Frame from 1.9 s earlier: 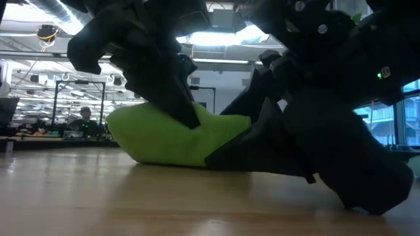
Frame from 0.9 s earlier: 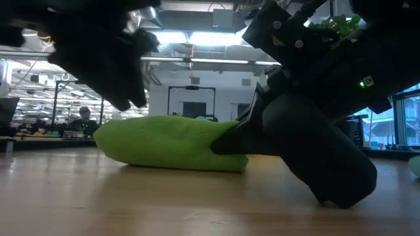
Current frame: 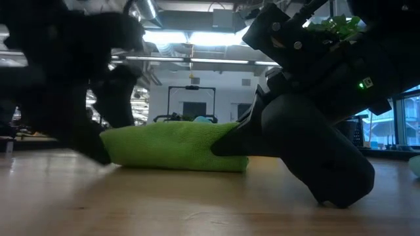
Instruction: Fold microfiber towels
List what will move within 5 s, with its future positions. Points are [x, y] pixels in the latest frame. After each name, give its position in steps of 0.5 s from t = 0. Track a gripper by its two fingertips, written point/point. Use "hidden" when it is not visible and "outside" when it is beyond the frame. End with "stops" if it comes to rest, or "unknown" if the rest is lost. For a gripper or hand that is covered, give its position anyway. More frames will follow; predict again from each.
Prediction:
green microfiber towel: [175, 147] [181, 143] [191, 112] [205, 87] [216, 84] [217, 92] [218, 100] [219, 107] [218, 111] [216, 115] [216, 119]
robot's left gripper: [136, 140]/[110, 157] [131, 152]/[127, 156] [152, 93]/[152, 93] [173, 73]/[173, 73] [193, 77]/[193, 77] [199, 91]/[199, 91] [198, 100]/[198, 100] [200, 99]/[200, 99] [197, 110]/[197, 110] [192, 117]/[192, 118] [195, 117]/[190, 121]
robot's right gripper: [218, 156]/[218, 154] [218, 156]/[218, 155] [216, 94]/[216, 93] [226, 70]/[227, 69] [237, 75]/[238, 75] [238, 85]/[238, 84] [237, 105]/[238, 104] [238, 99]/[239, 99] [236, 109]/[236, 109] [234, 115]/[234, 115] [240, 122]/[241, 120]

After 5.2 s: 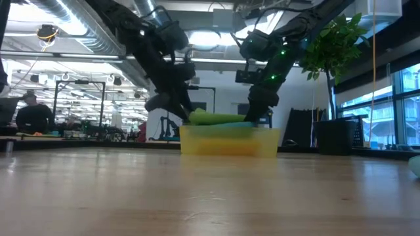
green microfiber towel: [217, 121] [218, 124] [219, 128] stops
robot's left gripper: [191, 112]/[186, 120] [201, 84]/[197, 86] [214, 120]/[214, 121] [213, 130]/[214, 132] [209, 131]/[212, 133] [208, 93]/[210, 94] [201, 67]/[199, 62] [175, 45]/[169, 32] [131, 0]/outside outside outside
robot's right gripper: [244, 124]/[245, 122] [230, 97]/[231, 97] [239, 109]/[241, 109] [229, 128]/[231, 128] [237, 130]/[239, 130] [242, 115]/[245, 115] [276, 81]/[275, 84] [408, 105]/[403, 113] outside outside [415, 141]/[411, 151]

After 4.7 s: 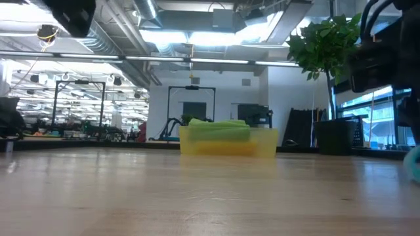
teal microfiber towel: [414, 164] [403, 163] [352, 148] [271, 146] [267, 146] [267, 146] [259, 136] [248, 123] [240, 113] [242, 114] [235, 111]
robot's left gripper: outside [164, 9]/outside [204, 40]/[204, 23] [213, 77]/[219, 68] [219, 77]/[224, 68] [219, 88]/[219, 77] [216, 94]/[211, 81] [214, 86]/[199, 71] [207, 79]/[185, 60] [194, 102]/[168, 86] [204, 98]/[197, 95]
robot's right gripper: outside [389, 143]/[389, 144] [285, 94]/[285, 94] [241, 52]/[241, 52] [241, 61]/[241, 61] [241, 61]/[241, 61] [237, 48]/[237, 48] [236, 20]/[236, 20] [239, 7]/[239, 7] [239, 7]/[239, 7] [245, 3]/[245, 3]

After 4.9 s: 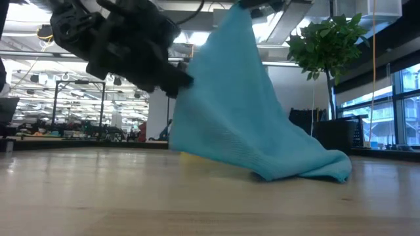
teal microfiber towel: [243, 114] [205, 98] [166, 82] [169, 88] [156, 105] [151, 130] [150, 157] [148, 184] stops
robot's left gripper: [204, 87]/[188, 79] [197, 74]/[197, 73] [163, 4]/[163, 4] [148, 27]/[148, 27] [95, 53]/[95, 53] [38, 127]/[13, 125] outside outside outside outside outside
robot's right gripper: [242, 3]/[242, 3] [247, 2]/[247, 2] outside outside [264, 23]/[264, 23] [337, 84]/[335, 86] [263, 90]/[261, 96] [246, 110]/[244, 114] [258, 107]/[255, 112] stops

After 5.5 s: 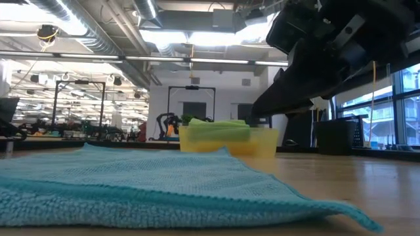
teal microfiber towel: [148, 186] [148, 187] [148, 187] [148, 187] [148, 187] [148, 187] [147, 185] [145, 182] [142, 162] [128, 114] [116, 137]
robot's left gripper: outside outside outside outside outside outside outside outside outside [6, 25]/[6, 25] [72, 76]/[72, 76]
robot's right gripper: [256, 105]/[253, 111] [320, 60]/[301, 72] [341, 157]/[266, 144] [335, 166]/[271, 150] [369, 180]/[290, 158] [400, 219]/[294, 175] outside/[315, 230] [306, 175]/[303, 174] [293, 121]/[292, 121] [241, 76]/[241, 76] [218, 111]/[218, 111]

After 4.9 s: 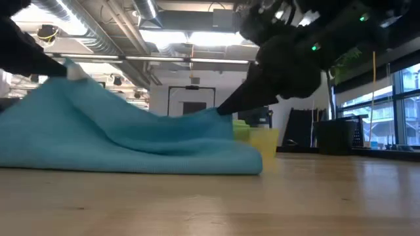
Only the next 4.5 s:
teal microfiber towel: [115, 136] [120, 137] [126, 141] [133, 149] [133, 152] [131, 154] [130, 155] [133, 155] [143, 155] [149, 157]
robot's left gripper: [65, 69]/[65, 69] [88, 90]/[88, 90] [94, 107]/[94, 107] [97, 122]/[97, 123] [101, 119]/[103, 121] [105, 112]/[105, 112] [99, 124]/[98, 124] [94, 138]/[94, 138] [87, 153]/[87, 153] [102, 150]/[101, 151]
robot's right gripper: [219, 109]/[219, 109] [218, 110]/[218, 110] [224, 118]/[224, 118] [222, 128]/[222, 128] [224, 127]/[228, 126] [216, 129]/[220, 129] [210, 123]/[210, 123] [221, 132]/[221, 132] [233, 159]/[233, 159] [271, 176]/[271, 176]

